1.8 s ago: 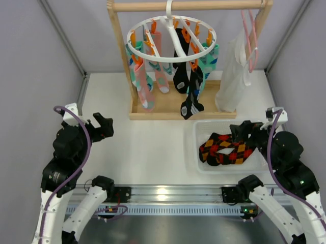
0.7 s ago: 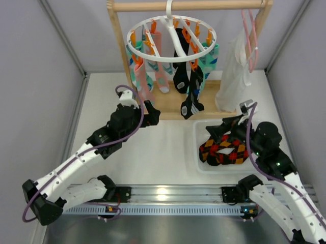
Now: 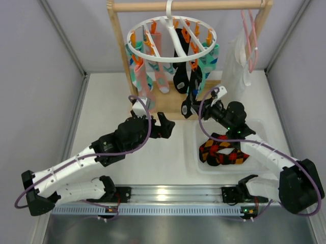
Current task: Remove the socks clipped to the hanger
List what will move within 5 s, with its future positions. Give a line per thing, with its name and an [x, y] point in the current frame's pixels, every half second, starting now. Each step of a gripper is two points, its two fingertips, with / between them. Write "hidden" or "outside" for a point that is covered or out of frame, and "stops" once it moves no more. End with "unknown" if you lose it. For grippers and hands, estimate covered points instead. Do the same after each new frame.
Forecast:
black sock: [192, 93] [190, 96] [185, 103] [182, 105] [178, 104] [176, 106] [191, 114] [199, 126] [212, 129] [229, 141] [235, 149]
pink patterned sock: [144, 86] [143, 86] [141, 84] [141, 83] [140, 83] [141, 78] [140, 80] [137, 83] stops
green patterned sock: [138, 67] [139, 67] [142, 65] [143, 64] [143, 64] [127, 66] [135, 63] [144, 63] stops
pink patterned sock: [158, 62] [159, 63] [160, 60] [160, 59] [159, 59] [142, 60] [150, 57] [160, 57] stops
black sock: [181, 62] [182, 62] [184, 62] [184, 62] [184, 62] [173, 60] [178, 58] [186, 56] stops
green patterned sock: [205, 69] [206, 69] [208, 71] [208, 72] [208, 74] [196, 63] [200, 67] [205, 68] [202, 70] stops
round white clip hanger: [172, 39] [173, 39] [172, 39] [171, 39] [171, 38] [162, 35] [164, 35] [170, 34] stops
robot's left gripper: [156, 120]/[174, 123] [158, 89]/[179, 92] [177, 73]/[203, 76] [172, 68]/[197, 70] [175, 62]/[196, 64] [183, 59]/[190, 60] [185, 62]/[188, 62] [179, 70]/[201, 71] [160, 88]/[183, 90] [125, 103]/[145, 100] [105, 111]/[126, 108]
robot's right gripper: [192, 104]/[196, 102] [188, 109]/[188, 109] [178, 115]/[178, 115] [174, 116]/[174, 116] [173, 117]/[173, 117] [172, 118]/[172, 118] [176, 121]/[177, 121] [197, 119]/[197, 119] [223, 122]/[224, 122] [226, 122]/[248, 124] [186, 125]/[201, 115]

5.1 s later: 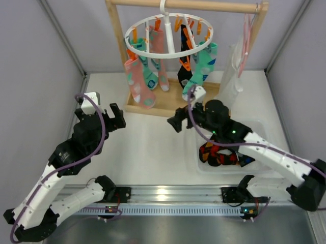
pink patterned sock: [139, 84] [137, 83] [142, 84] [158, 91] [166, 100] [170, 104] [170, 105] [171, 105] [181, 107] [202, 120] [212, 130]
green patterned sock: [144, 65] [143, 65] [142, 65] [138, 68] [135, 78] hidden [137, 80] [139, 80] stops
pink patterned sock: [160, 57] [160, 57] [160, 57] [159, 60] [147, 65] [148, 69] [146, 69] [146, 69] [146, 69] [141, 70] [141, 70]
black sock: [185, 58] [185, 58] [185, 57] [184, 58] [168, 61] [162, 61] stops
green patterned sock: [202, 70] [204, 69] [202, 69] [204, 66] [191, 59] [187, 56] stops
robot's left gripper: [100, 114]/[122, 111] [97, 127]/[117, 122] [97, 127]/[117, 122] [106, 111]/[126, 106] [135, 77]/[156, 73] [155, 73]/[178, 70] [153, 67]/[172, 64] [159, 65]/[164, 64] [161, 64]/[166, 64] [163, 65]/[172, 65] [154, 73]/[177, 72]
robot's right gripper: [168, 119]/[183, 109] [132, 104]/[149, 97] [142, 94]/[143, 94] [162, 104]/[163, 104] [168, 114]/[168, 114] [169, 117]/[169, 117] [167, 118]/[168, 118] [168, 119]/[168, 119] [181, 119]/[181, 119] [209, 117]/[209, 117] [223, 122]/[224, 122]

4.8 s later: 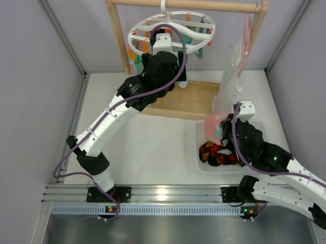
pink patterned sock: [215, 127] [208, 134] stops
green patterned sock: [141, 79] hidden hidden [139, 80] [138, 80] [142, 83] [163, 91] [183, 99] [182, 102] [182, 104] [194, 116]
pink patterned sock: [138, 70] [146, 69] [147, 71] [147, 72] [147, 72] [142, 72] [142, 76] [143, 80] stops
black sock: [162, 60] [166, 61] [167, 61] [167, 61] [167, 61] [165, 62] [155, 66] [146, 70] stops
green patterned sock: [185, 57] [190, 59] [190, 59] [190, 59] [190, 59] [188, 60] [176, 60] [164, 60] [164, 60] [162, 60] [160, 61]
robot's left gripper: [158, 69]/[180, 68] [141, 79]/[164, 78] [107, 95]/[129, 91] [89, 114]/[111, 109] [92, 126]/[113, 120] [97, 125]/[118, 120] [110, 104]/[130, 99] [144, 79]/[161, 74] [162, 73]/[180, 68] [165, 66]/[177, 63] [171, 63]/[175, 62]
robot's right gripper: [224, 119]/[224, 118] [213, 127]/[232, 126] [194, 125]/[211, 119] [153, 113]/[168, 104] [133, 102]/[147, 93] [144, 100]/[144, 99] [165, 110]/[166, 110] [183, 117]/[184, 117] [181, 121]/[181, 121] [179, 123]/[180, 123] [184, 126]/[185, 125]

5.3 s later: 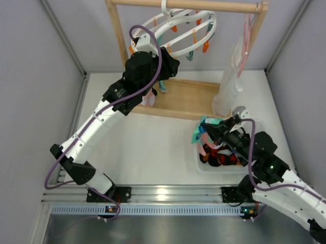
green patterned sock: [207, 127] [236, 130] [238, 136] stops
pink patterned sock: [145, 81] [146, 82] [146, 83] [146, 84] [146, 84] [146, 84] [145, 84] [155, 88] [169, 93] [171, 99] [172, 101]
green patterned sock: [160, 62] [162, 62] [164, 61] [164, 61] [164, 61] [164, 61] [164, 61] [163, 59] [152, 59] stops
robot's left gripper: [169, 64]/[179, 62] [170, 77]/[189, 78] [152, 86]/[171, 87] [126, 98]/[147, 97] [106, 109]/[128, 107] [94, 118]/[116, 112] [96, 117]/[117, 112] [103, 112]/[123, 108] [127, 77]/[147, 72] [147, 71]/[165, 67] [157, 70]/[167, 67]
robot's right gripper: [202, 122]/[202, 121] [237, 120]/[238, 120] [233, 123]/[247, 129] [226, 114]/[244, 118] [179, 124]/[192, 118] [141, 108]/[157, 102] [141, 97]/[150, 96] [160, 102]/[160, 102] [172, 108]/[172, 108] [171, 113]/[172, 113] [170, 115]/[171, 115]

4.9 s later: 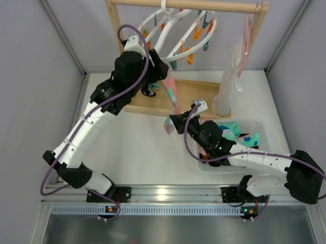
pink patterned sock: [171, 101] [178, 104] [185, 117] [199, 125] [210, 127] [221, 131] [218, 135] [221, 137] stops
robot's left gripper: [154, 70]/[167, 67] [160, 66]/[165, 65] [162, 68]/[167, 67] [163, 69]/[168, 68] [159, 72]/[171, 70] [154, 76]/[173, 72] [151, 79]/[170, 76] [144, 85]/[163, 84] [124, 96]/[145, 94] [97, 113]/[120, 110] [102, 124]/[123, 122]
robot's right gripper: [171, 115]/[171, 114] [172, 117]/[172, 117] [193, 116]/[193, 115] [202, 121]/[203, 121] [223, 130]/[223, 130] [238, 136]/[239, 137] [227, 147]/[228, 147] [222, 143]/[233, 149] [226, 129]/[239, 134] [166, 116]/[182, 111] [144, 101]/[158, 96]

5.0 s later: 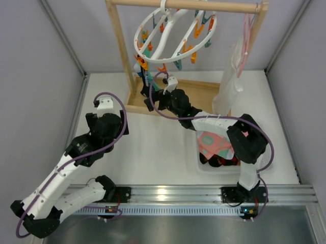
black sock: [146, 80] [145, 81] [155, 92] [173, 104] [174, 110] [165, 108] [156, 105] [150, 103] [148, 102] stops
green patterned sock: [148, 65] [147, 65] [144, 71] [141, 78] [145, 86] [143, 83] stops
round white clip hanger: [175, 32] [175, 32] [178, 32] [173, 33] [169, 33] [172, 33] stops
robot's left gripper: [101, 124]/[122, 122] [105, 124]/[125, 122] [107, 122]/[128, 120] [122, 103]/[142, 102] [134, 82]/[153, 77] [150, 81]/[173, 81] [138, 74]/[162, 72] [137, 72]/[158, 71] [137, 71]/[159, 70] [140, 70]/[160, 71] [143, 69]/[157, 69]
robot's right gripper: [145, 101]/[159, 96] [142, 91]/[148, 89] [155, 104]/[156, 104] [174, 113]/[174, 112] [175, 123]/[175, 123] [167, 122]/[167, 121] [151, 120]/[151, 120] [145, 119]/[146, 119] [143, 118]/[143, 117] [139, 117]/[140, 116] [138, 117]/[139, 117]

